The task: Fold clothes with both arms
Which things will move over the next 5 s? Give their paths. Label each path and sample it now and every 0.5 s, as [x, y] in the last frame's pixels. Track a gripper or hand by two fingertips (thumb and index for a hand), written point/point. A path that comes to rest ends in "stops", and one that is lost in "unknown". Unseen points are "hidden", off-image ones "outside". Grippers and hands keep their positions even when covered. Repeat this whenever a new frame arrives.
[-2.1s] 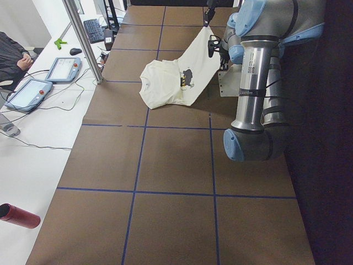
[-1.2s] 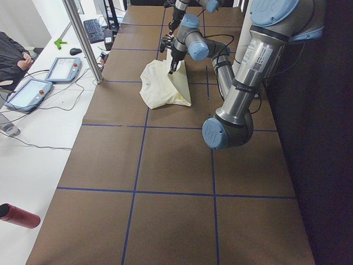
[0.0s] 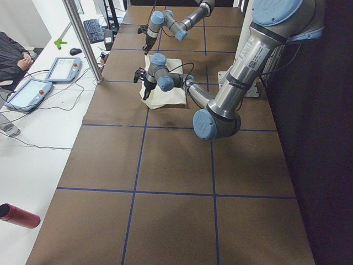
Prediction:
cream T-shirt: [163, 83] [163, 83] [163, 83] [163, 83] [163, 83] [161, 85] [159, 86] [156, 88] [152, 90] [147, 93] [143, 95]
robot's left gripper: [145, 100]/[145, 100] [144, 100]/[144, 100] [149, 98]/[153, 90] [172, 103]/[175, 92] [184, 105]/[185, 99] [186, 105]/[186, 100] [186, 103]/[186, 102] [168, 109]/[168, 109] [133, 114]/[133, 114] [113, 109]/[114, 109] [112, 111]/[116, 105]
robot's right gripper: [146, 55]/[146, 55] [146, 58]/[148, 56] [146, 55]/[150, 49] [148, 53]/[151, 47] [148, 53]/[151, 47] [148, 53]/[151, 47] [148, 53]/[151, 47] [148, 53]/[151, 47] [148, 53]/[151, 47] [148, 52]/[151, 46] [146, 58]/[151, 53]

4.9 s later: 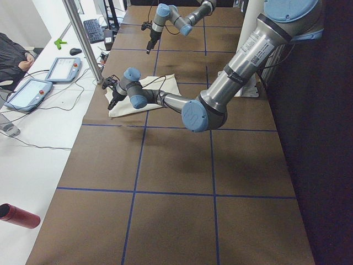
hand on the left: [28, 61]/[31, 63] [20, 56]/[24, 59] [12, 51]/[16, 54] [11, 46]/[15, 51] stops
hand on the right: [29, 59]/[31, 64] [23, 56]/[26, 60] [17, 53]/[22, 57] [16, 57]/[17, 62] [16, 59]/[16, 65] stops
robot's left gripper: [110, 110]/[113, 106] [114, 111]/[122, 101] stops
robot's right gripper: [148, 55]/[152, 50] [145, 66]/[149, 62] [148, 74]/[151, 71] [151, 78]/[153, 74] [151, 78]/[154, 75] [152, 78]/[154, 76] [153, 77]/[153, 77] [153, 77]/[153, 77] stops

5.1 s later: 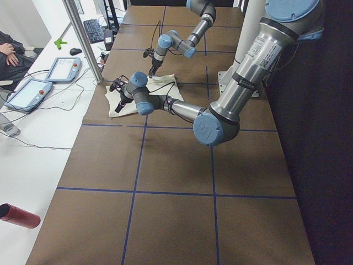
cream T-shirt: [143, 95] [143, 95] [143, 95] [143, 95] [145, 93] [146, 91] [150, 88] [156, 84] stops
robot's right gripper: [151, 78]/[153, 75] [152, 79]/[154, 75] [152, 79]/[155, 76] [153, 78]/[154, 78] [154, 78]/[154, 78] [155, 75]/[155, 75] [165, 70]/[165, 70] [173, 68]/[173, 68] [174, 68]/[175, 65] [188, 70]/[187, 63] [192, 72]/[191, 65]

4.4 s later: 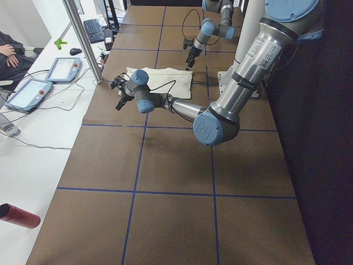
robot's left gripper: [118, 109]/[125, 99] [118, 109]/[125, 99] [118, 109]/[125, 99] [118, 109]/[125, 99] [118, 109]/[125, 99] [118, 109]/[126, 99] [119, 109]/[126, 99] [119, 109]/[126, 99] [120, 108]/[127, 97] [144, 99]/[147, 86] [176, 97]/[176, 86]
robot's right gripper: [186, 70]/[186, 63] [192, 72]/[191, 65] [192, 72]/[191, 69] [192, 73]/[191, 70] [192, 72]/[191, 71] [189, 69]/[189, 69] [192, 66]/[192, 66] [194, 66]/[194, 66] [191, 65]/[192, 62] [187, 60]/[189, 57] [185, 57]/[188, 56]

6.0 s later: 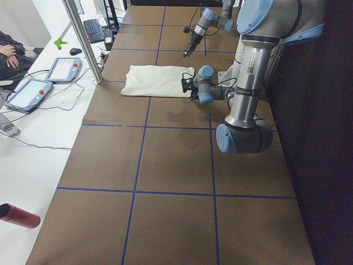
hand on the left: [12, 46]/[16, 53] [12, 46]/[16, 53] [12, 46]/[16, 52] [12, 46]/[16, 52] [17, 50]/[21, 56] [25, 56]/[29, 61] [28, 58]/[31, 62] outside outside outside outside
hand on the right: [16, 61]/[15, 67] [16, 61]/[15, 67] [16, 61]/[15, 67] [16, 61]/[15, 67] [20, 61]/[19, 67] [26, 62]/[25, 67] [27, 62]/[25, 68] outside outside outside outside
robot's left gripper: [190, 98]/[189, 90] [192, 97]/[190, 90] [193, 97]/[191, 90] [193, 97]/[191, 91] [192, 96]/[191, 92] [191, 94]/[191, 94] [191, 92]/[191, 92] stops
robot's right gripper: [184, 57]/[188, 57] [184, 57]/[188, 57] [184, 58]/[188, 57] [184, 58]/[188, 57] [184, 58]/[187, 57] [183, 60]/[188, 59] [183, 62]/[189, 61] [183, 67]/[190, 66] [184, 69]/[191, 68] [184, 71]/[190, 69] [183, 73]/[189, 71]

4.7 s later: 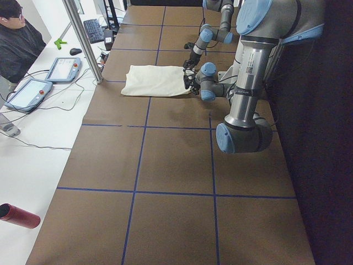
cream T-shirt: [159, 81] [159, 81] [158, 81] [159, 80] [163, 80] [169, 81] [170, 82] [165, 83] [163, 85] [160, 85] [157, 86]
hand on the right: outside outside outside [77, 45]/[81, 43] [72, 48]/[75, 45] [70, 49]/[73, 46] [69, 49]/[73, 46] [69, 50]/[74, 47] [68, 50]/[72, 47] stops
robot's left gripper: [191, 90]/[191, 90] [191, 90]/[191, 90] [191, 90]/[191, 89] [192, 87]/[192, 87] [199, 70]/[199, 69] [202, 66]/[202, 66] [185, 68]/[185, 68] [172, 71]/[172, 71] [165, 78]/[165, 78] [161, 84]/[161, 84] [160, 86]/[160, 86]
robot's right gripper: [184, 72]/[190, 70] [183, 73]/[189, 71] [183, 72]/[186, 72] [184, 71]/[184, 71] [186, 59]/[186, 59] [190, 56]/[190, 56] [178, 58]/[178, 58] [165, 62]/[165, 62] [156, 69]/[157, 69] [153, 70]/[153, 70] [148, 70]/[149, 70]

